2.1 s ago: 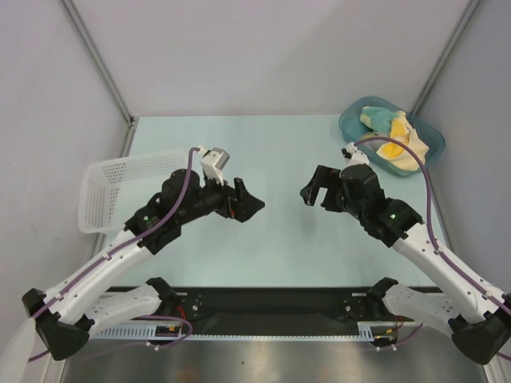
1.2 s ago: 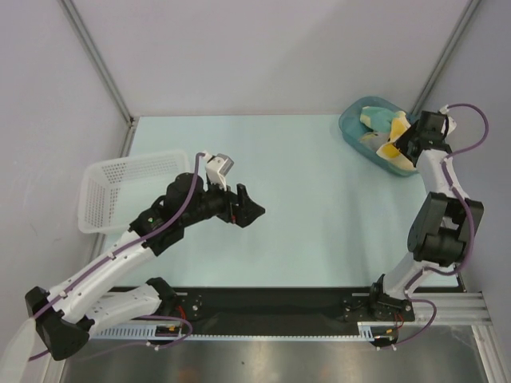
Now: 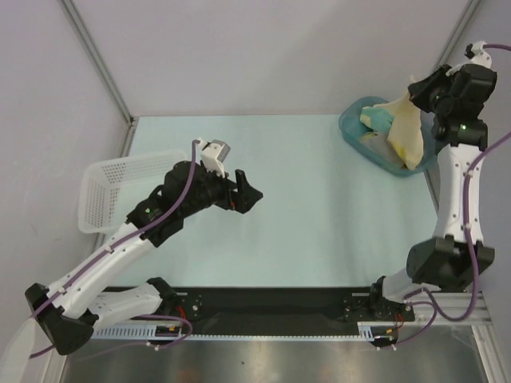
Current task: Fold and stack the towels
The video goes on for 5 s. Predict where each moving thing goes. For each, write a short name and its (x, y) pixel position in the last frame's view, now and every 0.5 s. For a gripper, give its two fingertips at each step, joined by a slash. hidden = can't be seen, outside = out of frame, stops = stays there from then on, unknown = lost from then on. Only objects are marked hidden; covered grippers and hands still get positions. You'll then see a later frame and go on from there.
yellow chick towel: (406, 131) (357, 178) (317, 209) (316, 209) (316, 209) (316, 209) (290, 228) stops
robot's left gripper: (237, 185)/(261, 193) (223, 193)/(247, 198) (229, 202)/(252, 203) (280, 159)/(298, 161) (292, 183)/(306, 183) (303, 188)/(303, 188) (257, 229)/(268, 229) (254, 185)/(270, 185) (263, 185)/(276, 187) (269, 182)/(279, 185) (274, 186)/(281, 188)
robot's right gripper: (411, 87)/(411, 87) (287, 206)/(287, 206) (278, 241)/(286, 239) (359, 189)/(371, 200) (366, 194)/(374, 209) (361, 191)/(362, 192) (325, 214)/(325, 214) (323, 211)/(332, 215) (328, 206)/(337, 211) stops

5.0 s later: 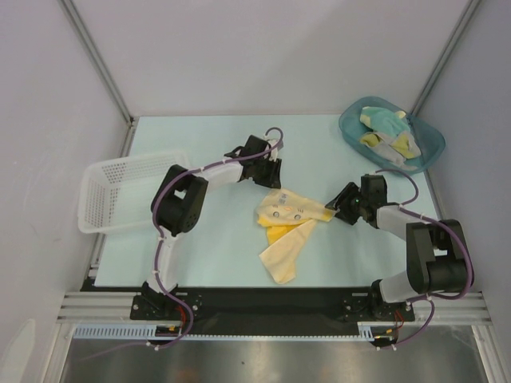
yellow chick towel: (288, 228) (288, 228) (289, 219) (292, 196) (291, 197) (289, 206) (283, 195) (277, 191) (278, 204) (278, 207) (278, 210)
robot's left gripper: (274, 186)/(280, 188) (276, 188)/(276, 188) (270, 187)/(270, 187) (253, 150)/(253, 150) (224, 152)/(224, 152) (239, 161)/(239, 161) (248, 122)/(248, 122) (244, 129)/(244, 129) (246, 174)/(246, 174) (246, 204)/(246, 204) (243, 217)/(243, 217)
robot's right gripper: (327, 206)/(335, 214) (327, 205)/(333, 210) (329, 184)/(329, 184) (323, 142)/(323, 142) (338, 157)/(338, 157) (341, 156)/(341, 156) (316, 125)/(316, 125) (306, 127)/(306, 127) (312, 168)/(312, 168) (314, 204)/(314, 204) (312, 217)/(312, 217)

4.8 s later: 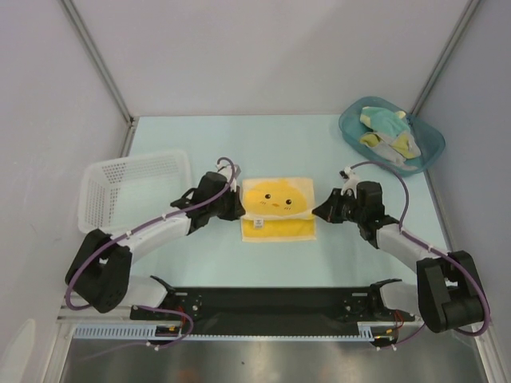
robot's left gripper: (244, 212)/(244, 212) (245, 225)/(245, 225) (239, 230)/(250, 231) (248, 232)/(257, 233) (244, 234)/(253, 234) (252, 228)/(258, 228) (248, 237)/(255, 237) (245, 228)/(259, 228) (234, 174)/(247, 175) (233, 182)/(245, 185) (236, 183)/(243, 185)
robot's right gripper: (314, 211)/(314, 211) (315, 221)/(316, 221) (318, 221)/(324, 222) (310, 220)/(315, 221) (309, 226)/(312, 226) (288, 225)/(290, 225) (286, 237)/(287, 237) (287, 234)/(291, 234) (296, 178)/(306, 178) (305, 182)/(313, 180) (307, 184)/(312, 183)

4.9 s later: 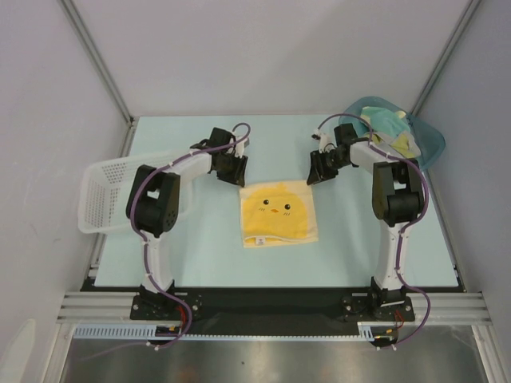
robot's left gripper: (236, 183)/(244, 185) (235, 183)/(245, 186) (237, 182)/(246, 185) (238, 176)/(246, 178) (245, 182)/(248, 183) (245, 185)/(248, 185) (245, 184)/(251, 185) (230, 185)/(244, 185) (239, 228)/(256, 225) (244, 236)/(258, 231) (248, 235)/(255, 232)
robot's right gripper: (308, 184)/(312, 183) (305, 183)/(309, 182) (308, 182)/(309, 182) (308, 182)/(309, 182) (308, 182)/(309, 182) (308, 179)/(314, 179) (283, 190)/(288, 189) (290, 214)/(296, 214) (316, 218)/(323, 220) (314, 227)/(322, 231) (310, 227)/(318, 232)

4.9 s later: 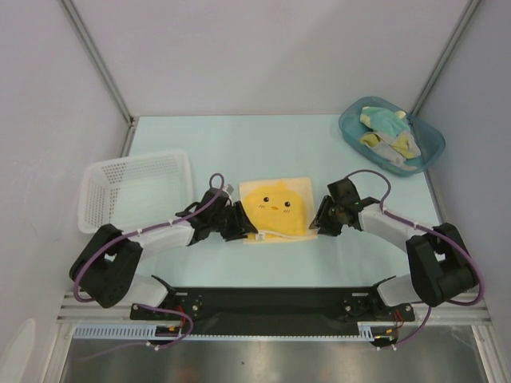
robot's left gripper: (247, 235)/(257, 231) (253, 228)/(253, 228) (252, 224)/(252, 224) (253, 219)/(254, 219) (242, 230)/(255, 225) (250, 227)/(250, 227) (252, 199)/(252, 199) (252, 234)/(252, 234) (248, 241)/(250, 241) (250, 238)/(259, 237) (240, 247)/(246, 246)
robot's right gripper: (311, 227)/(318, 231) (310, 228)/(318, 233) (313, 228)/(316, 230) (311, 219)/(313, 220) (311, 220)/(311, 220) (311, 221)/(311, 221) (310, 185)/(310, 185) (315, 219)/(315, 219) (319, 227)/(319, 227) (317, 223)/(320, 224) (311, 236)/(314, 237)

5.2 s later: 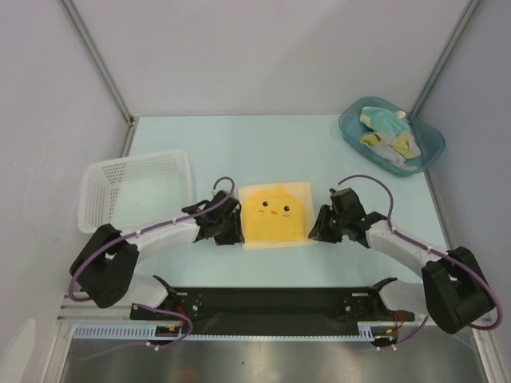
yellow chick towel: (277, 215) (277, 215) (277, 215) (277, 215) (277, 214) (277, 208) (279, 201) (278, 201) (278, 205) (278, 210) (278, 213)
robot's left gripper: (234, 241)/(243, 240) (234, 166)/(247, 166) (236, 183)/(247, 185) (236, 185)/(246, 188) (240, 186)/(244, 187) (245, 174)/(245, 174) (246, 168)/(246, 168) (245, 168)/(245, 168) (243, 180)/(243, 180) (244, 197)/(244, 197) (243, 206)/(243, 206)
robot's right gripper: (309, 235)/(314, 237) (303, 174)/(315, 176) (308, 180)/(315, 179) (306, 183)/(310, 183) (306, 183)/(309, 182) (311, 179)/(311, 179) (314, 171)/(314, 171) (316, 170)/(316, 170) (317, 182)/(317, 182) (316, 195)/(316, 195) (319, 209)/(319, 209)

